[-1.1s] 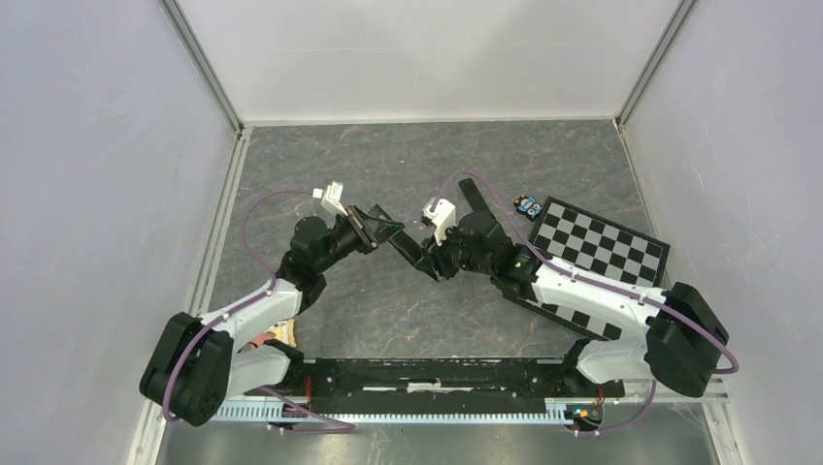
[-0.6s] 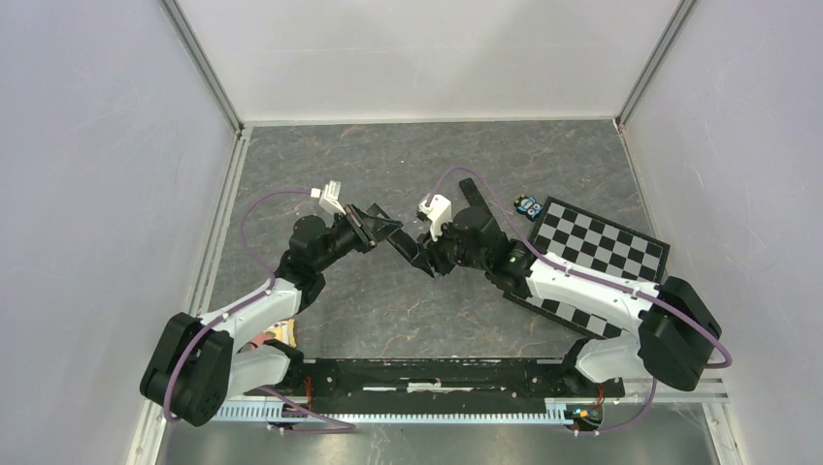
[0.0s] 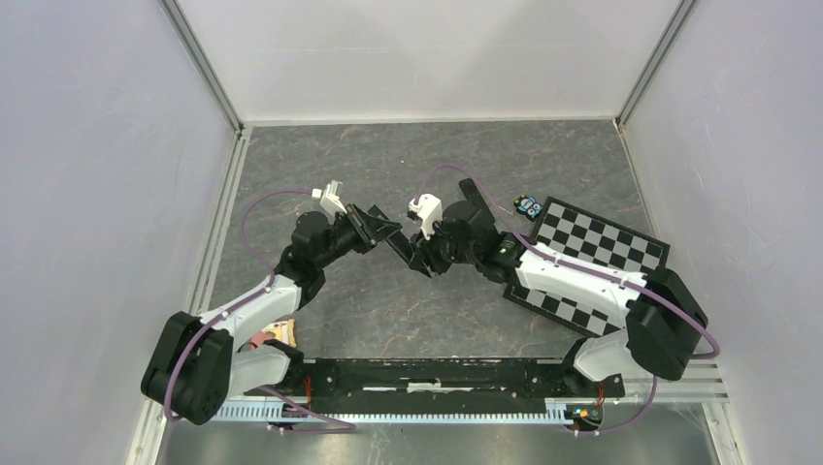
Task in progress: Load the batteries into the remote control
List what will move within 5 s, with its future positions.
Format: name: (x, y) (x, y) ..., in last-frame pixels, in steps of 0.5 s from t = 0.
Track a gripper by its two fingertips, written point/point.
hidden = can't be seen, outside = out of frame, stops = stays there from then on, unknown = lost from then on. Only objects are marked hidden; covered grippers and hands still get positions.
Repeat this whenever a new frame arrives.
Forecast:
robot's left gripper: (400, 226)/(401, 225) (399, 227)/(400, 226) (401, 230)/(402, 229) (409, 238)/(410, 237) (415, 243)/(416, 242) (410, 241)/(411, 240) (405, 238)/(406, 236) (401, 232)/(401, 230) (397, 228)/(397, 225) (393, 220)/(393, 218) (396, 215)/(396, 213)
robot's right gripper: (411, 264)/(418, 255) (408, 264)/(418, 255) (406, 266)/(415, 257) (403, 269)/(414, 259) (398, 268)/(415, 252) (399, 264)/(420, 244) (419, 254)/(435, 253) (410, 249)/(421, 249) (401, 241)/(405, 240) (397, 231)/(400, 230) (399, 229)/(402, 228)

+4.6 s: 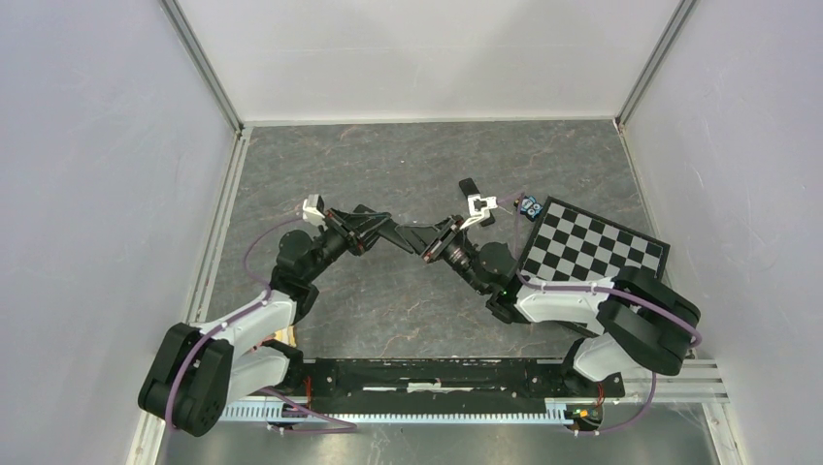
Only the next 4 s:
black remote control with buttons: (388, 231) (391, 232) (390, 249) (387, 250) (424, 218) hidden hidden hidden (459, 220)
robot's left gripper: (393, 218)/(392, 216) (399, 220)/(399, 219) (402, 239)/(403, 239) (399, 241)/(399, 243) (366, 229)/(387, 234) (350, 239)/(377, 238) (359, 241)/(385, 241) (343, 238)/(371, 234) (306, 227)/(338, 223)
robot's right gripper: (396, 228)/(399, 228) (398, 236)/(405, 233) (402, 270)/(409, 253) (389, 271)/(389, 271) (423, 238)/(423, 237) (463, 215)/(464, 214) (467, 227)/(471, 224) (449, 231)/(465, 221) (523, 211)/(565, 209)

